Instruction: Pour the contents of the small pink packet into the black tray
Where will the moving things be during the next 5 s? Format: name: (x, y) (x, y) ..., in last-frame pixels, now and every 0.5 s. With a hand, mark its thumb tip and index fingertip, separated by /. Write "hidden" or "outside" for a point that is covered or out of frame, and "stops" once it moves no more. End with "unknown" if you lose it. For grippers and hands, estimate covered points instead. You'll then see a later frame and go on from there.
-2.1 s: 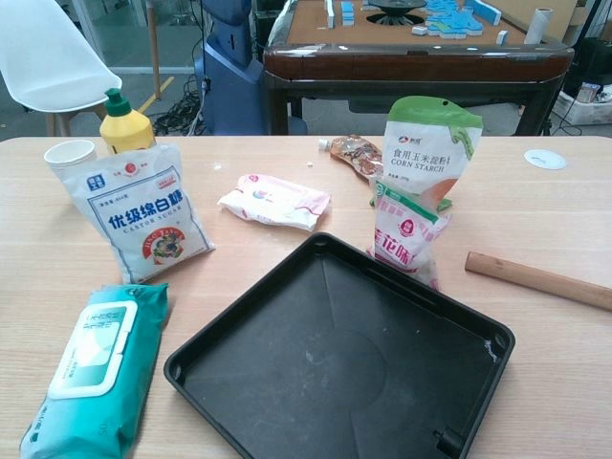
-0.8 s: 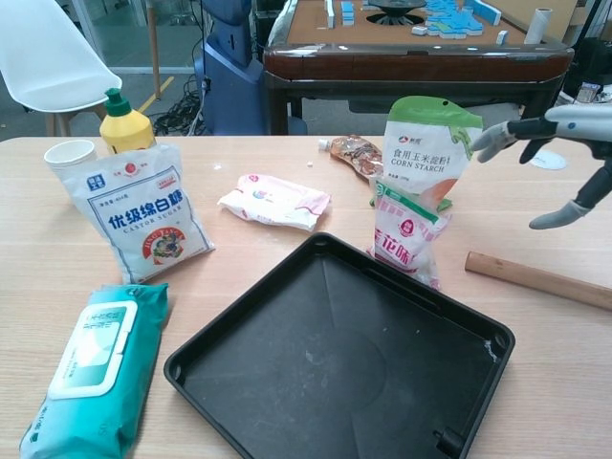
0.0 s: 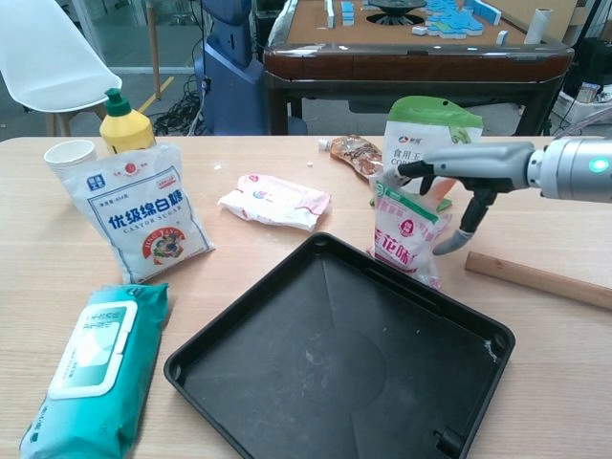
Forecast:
small pink packet with green strip: (406, 234) (404, 235) (431, 225) (513, 245) (547, 292) (517, 310) (517, 310) (517, 310) (517, 310) (515, 310) (508, 259)
five-fingered robot hand: (434, 251)/(379, 182) (412, 264)/(371, 208) (421, 232)/(411, 193) (500, 251)/(489, 209) (539, 300)/(513, 253) (541, 328)/(472, 256) (553, 340)/(483, 250) (549, 352)/(492, 265) (540, 358)/(497, 278) (529, 346)/(499, 281) (525, 293)/(487, 237)

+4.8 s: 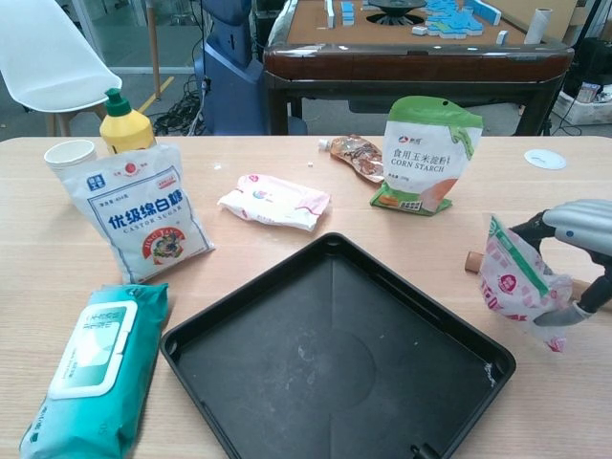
small pink packet with green strip: (523, 284) (486, 221) (435, 210) (374, 216) (359, 224) (376, 234) (383, 236) (399, 234) (430, 218) (462, 212) (514, 238)
five-fingered robot hand: (535, 321)/(504, 262) (509, 250)/(463, 198) (463, 224)/(414, 187) (406, 203)/(363, 183) (386, 199)/(348, 188) (402, 213)/(364, 203) (411, 216)/(374, 204) (433, 227)/(392, 196) (451, 238)/(424, 190) (473, 248)/(456, 192) (525, 277)/(506, 215)

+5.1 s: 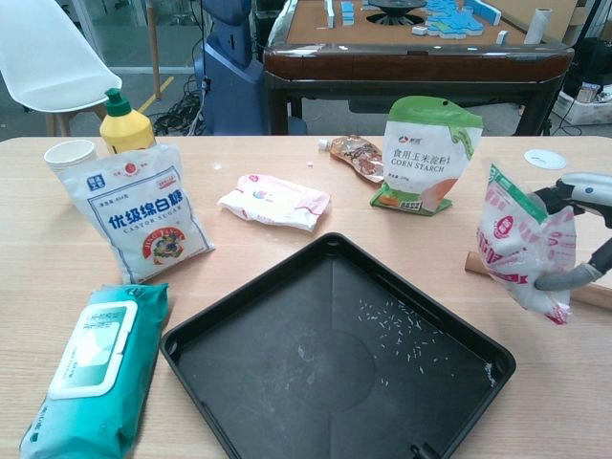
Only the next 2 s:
small pink packet with green strip: (526, 244) (515, 280) (504, 296) (497, 302) (496, 303)
five-fingered robot hand: (536, 284)/(517, 220) (530, 314)/(499, 254) (521, 326)/(486, 260) (518, 327)/(477, 256) (550, 299)/(487, 208)

